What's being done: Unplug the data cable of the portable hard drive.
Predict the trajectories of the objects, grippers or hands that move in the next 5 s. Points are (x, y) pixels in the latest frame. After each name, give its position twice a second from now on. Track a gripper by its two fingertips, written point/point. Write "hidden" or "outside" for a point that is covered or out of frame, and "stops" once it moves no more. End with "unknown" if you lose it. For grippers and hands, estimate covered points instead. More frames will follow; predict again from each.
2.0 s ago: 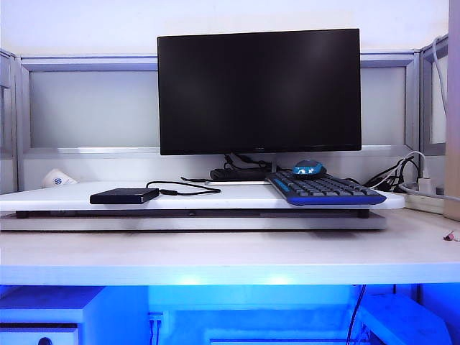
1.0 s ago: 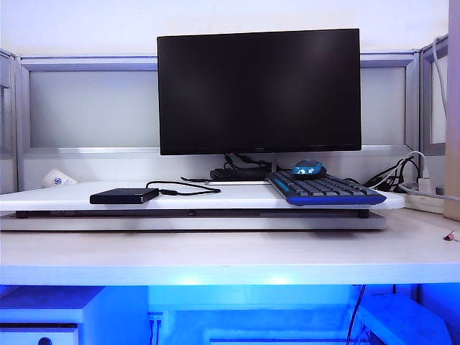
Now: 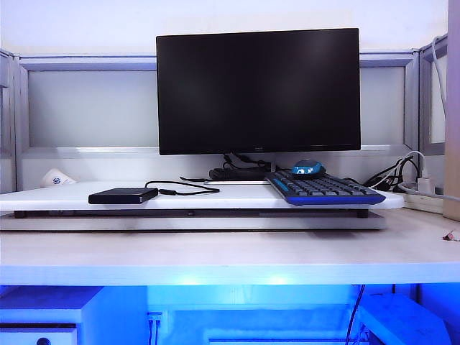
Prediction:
black portable hard drive: (124, 196) (124, 196) (124, 196) (124, 196) (124, 196) (124, 196) (124, 196) (124, 196) (124, 195) (129, 192) (140, 181)
black data cable: (184, 188) (184, 188) (184, 188) (184, 188) (184, 188) (184, 188) (184, 188) (184, 188) (184, 188) (188, 187) (200, 183)
robot's left gripper: outside outside outside (26, 35)/outside (71, 142)/(82, 78) (78, 191)/(94, 131) (96, 209)/(113, 156) (111, 215)/(127, 165) (110, 211)/(121, 182) (123, 197)/(126, 189) (138, 192)/(139, 187)
robot's right gripper: outside outside outside outside outside/(424, 7) outside/(356, 37) (294, 5)/(325, 48) (290, 25)/(321, 65) (287, 35)/(319, 74) (276, 37)/(307, 75) (213, 75)/(239, 111)

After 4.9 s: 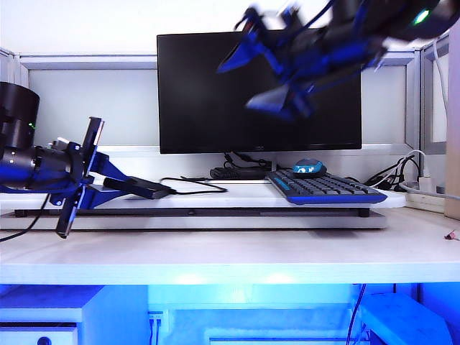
black portable hard drive: (137, 187) (153, 157) (165, 127) (166, 127) (166, 127) (161, 129) (140, 144) (119, 158) (105, 169) (103, 189) (103, 190)
black data cable: (195, 186) (221, 170) (243, 151) (243, 150) (245, 148) (248, 149) (261, 159) (274, 168) (282, 172) (292, 170) (299, 161)
blue and black mouse: (308, 170) (308, 170) (308, 170) (308, 170) (308, 170) (309, 170) (315, 169) (320, 168) (324, 168) stops
robot's left gripper: (133, 192)/(135, 188) (150, 173)/(151, 168) (158, 132)/(158, 127) (158, 132)/(158, 127) (158, 131)/(158, 126) (159, 131)/(159, 126) (158, 132)/(158, 127) (115, 150)/(116, 146) (101, 174)/(104, 172) (75, 190)/(113, 173) (63, 181)/(103, 178)
robot's right gripper: (221, 60)/(247, 97) (199, 111)/(222, 147) (193, 77)/(205, 114) (200, 96)/(210, 126) (187, 95)/(193, 114) (204, 111)/(205, 114) (244, 122)/(246, 125) (241, 133)/(252, 144) (235, 157)/(266, 178) (247, 163)/(281, 176) (255, 146)/(290, 149)

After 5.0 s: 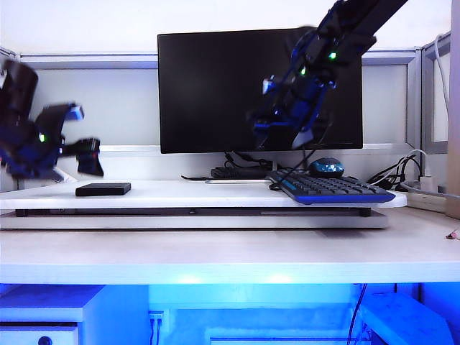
black data cable: (299, 161) (331, 142) (343, 166) (341, 172) stops
robot's left gripper: (63, 179)/(103, 176) (67, 131)/(105, 133) (70, 140)/(107, 139) (70, 144)/(107, 143) (91, 81)/(93, 81) outside outside outside outside outside outside
robot's right gripper: (255, 145)/(291, 147) (257, 111)/(292, 110) (237, 106)/(264, 127) (227, 68)/(243, 95) (268, 70)/(288, 79) outside outside outside outside outside outside

